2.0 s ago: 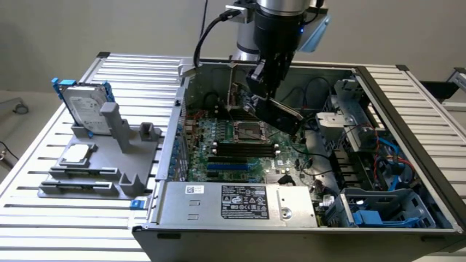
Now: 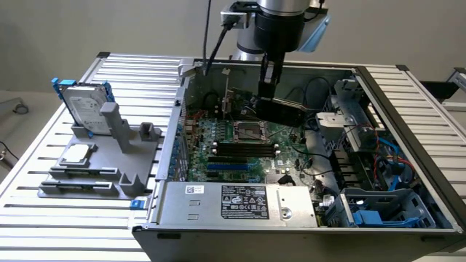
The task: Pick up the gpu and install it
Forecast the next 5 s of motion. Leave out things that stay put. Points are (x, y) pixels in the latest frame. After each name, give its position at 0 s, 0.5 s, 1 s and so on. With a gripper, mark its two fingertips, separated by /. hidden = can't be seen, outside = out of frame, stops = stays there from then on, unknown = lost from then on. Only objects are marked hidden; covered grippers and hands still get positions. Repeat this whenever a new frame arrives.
black graphics card: (264, 108) (264, 107) (264, 107) (262, 108) (260, 109) (259, 111) (257, 112) (255, 114) (253, 117) (250, 119) (247, 121)
gripper: (267, 101)/(265, 107) (266, 101)/(266, 106) (266, 101)/(266, 106) (264, 101)/(264, 107) (260, 102)/(260, 108) (258, 104)/(258, 109) (257, 106)/(257, 112) (256, 108)/(256, 114) (253, 110)/(254, 116) (250, 112)/(250, 118) (247, 114)/(248, 120)

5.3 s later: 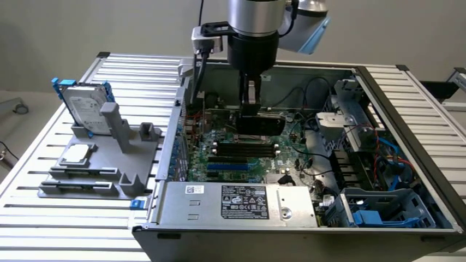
black graphics card: (245, 123) (243, 127) (240, 130) (238, 133) (237, 136) (235, 138) (234, 140) (233, 141) (233, 143) (231, 145) (231, 146)
gripper: (246, 116)/(246, 122) (243, 120)/(244, 126) (241, 123)/(241, 129) (239, 127)/(240, 133) (238, 130)/(239, 136) (236, 132)/(237, 138) (235, 133)/(235, 139) (234, 133)/(234, 139) (234, 135)/(234, 142) (232, 138)/(233, 144) (231, 139)/(232, 146)

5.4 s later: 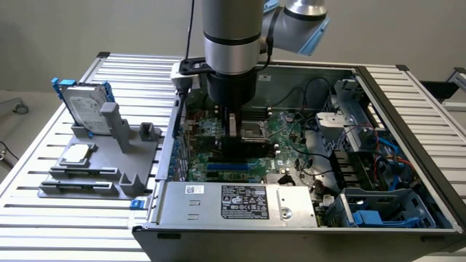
black graphics card: (230, 148) (230, 150) (229, 151) (229, 152) (228, 152) (228, 153) (227, 154) stops
gripper: (231, 141)/(232, 147) (231, 143)/(231, 149) (230, 145)/(230, 151) (230, 146)/(230, 153) (229, 147)/(229, 153) (229, 147)/(229, 154) (228, 148)/(228, 155) (228, 149)/(228, 156) stops

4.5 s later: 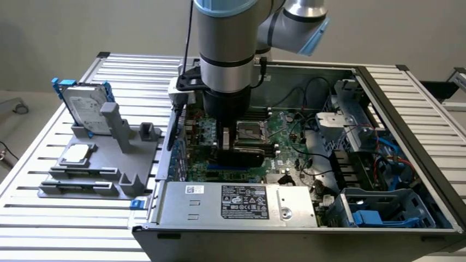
gripper: (227, 151)/(226, 157) (226, 151)/(226, 158) (225, 152)/(225, 158) (225, 152)/(225, 158) (225, 152)/(225, 158) (225, 152)/(225, 159) (225, 149)/(225, 159) (225, 143)/(225, 153) (225, 138)/(225, 147) (225, 142)/(225, 143) (225, 142)/(225, 142)

